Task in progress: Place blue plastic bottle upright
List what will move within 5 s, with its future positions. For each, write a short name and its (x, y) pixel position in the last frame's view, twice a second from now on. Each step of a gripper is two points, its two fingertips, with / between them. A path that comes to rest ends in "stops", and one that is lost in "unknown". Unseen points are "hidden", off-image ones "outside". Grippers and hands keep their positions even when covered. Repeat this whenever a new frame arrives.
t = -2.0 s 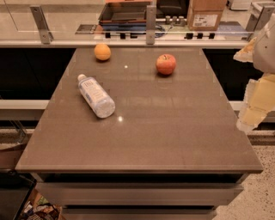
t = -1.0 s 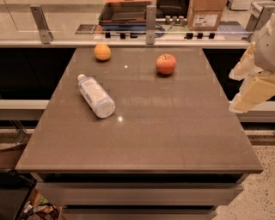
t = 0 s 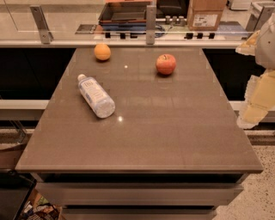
robot gripper with yellow fingers: (242, 125)/(237, 51) (241, 122)/(239, 48) (230, 110)/(240, 44) (210, 92)/(237, 40) (182, 69)/(230, 37) (159, 54)/(213, 30) (156, 51)/(213, 29) (147, 58)/(206, 34) (125, 77)/(186, 49) (105, 89)/(166, 59) (88, 91)/(147, 63)

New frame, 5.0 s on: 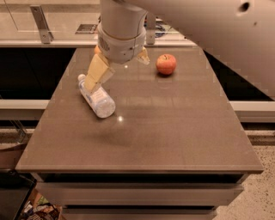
clear plastic bottle with blue label: (97, 97) (97, 97) (97, 97) (97, 97) (97, 97) (97, 96) (99, 95) (99, 95) (98, 95) (99, 95) (103, 94)
robot gripper with yellow fingers: (88, 91)/(147, 63) (73, 92)/(133, 68) (67, 92)/(124, 72) (65, 94)/(120, 76) (69, 100)/(122, 80) (78, 100)/(114, 86) (86, 99)/(107, 88) (86, 99)/(107, 88) (86, 99)/(107, 88) (87, 99)/(108, 88) (90, 98)/(112, 87)

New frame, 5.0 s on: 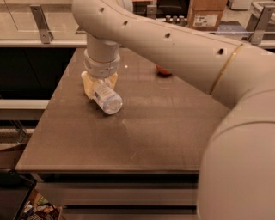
clear plastic bottle with blue label: (103, 94) (112, 86) (118, 79) (124, 70) (125, 59) (122, 49) (116, 41) (115, 40) (101, 41) (95, 43) (90, 46)
robot gripper with yellow fingers: (90, 98)/(112, 87) (99, 90)/(121, 82) (106, 82)/(125, 75) (111, 73)/(128, 65) (112, 63)/(128, 55) (109, 54)/(125, 46) (104, 47)/(119, 39) (103, 47)/(118, 36) (91, 51)/(109, 35) (85, 54)/(103, 38) (80, 57)/(98, 41)

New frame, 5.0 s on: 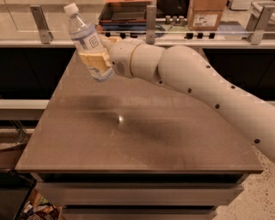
clear plastic bottle with blue label: (90, 46) (84, 50) (82, 56) (80, 64) (79, 69) stops
robot gripper with yellow fingers: (80, 57)/(98, 41) (74, 61)/(91, 45) (72, 66)/(89, 52) (70, 72)/(87, 60) (69, 76)/(86, 64) (70, 78)/(86, 66) stops

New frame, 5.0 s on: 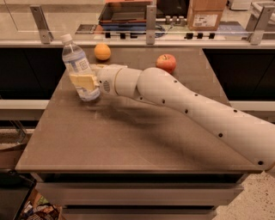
clear plastic bottle with blue label: (80, 70) (80, 70) (80, 69) (80, 66) (80, 61) (79, 62) (80, 64) (83, 68) (85, 71) stops
robot gripper with yellow fingers: (70, 79)/(87, 67) (70, 79)/(87, 67) (70, 77)/(87, 65) (69, 74)/(87, 62) (70, 70)/(86, 57) (70, 72)/(86, 58) (71, 73)/(88, 59) (74, 77)/(90, 63) (76, 79)/(92, 66) stops

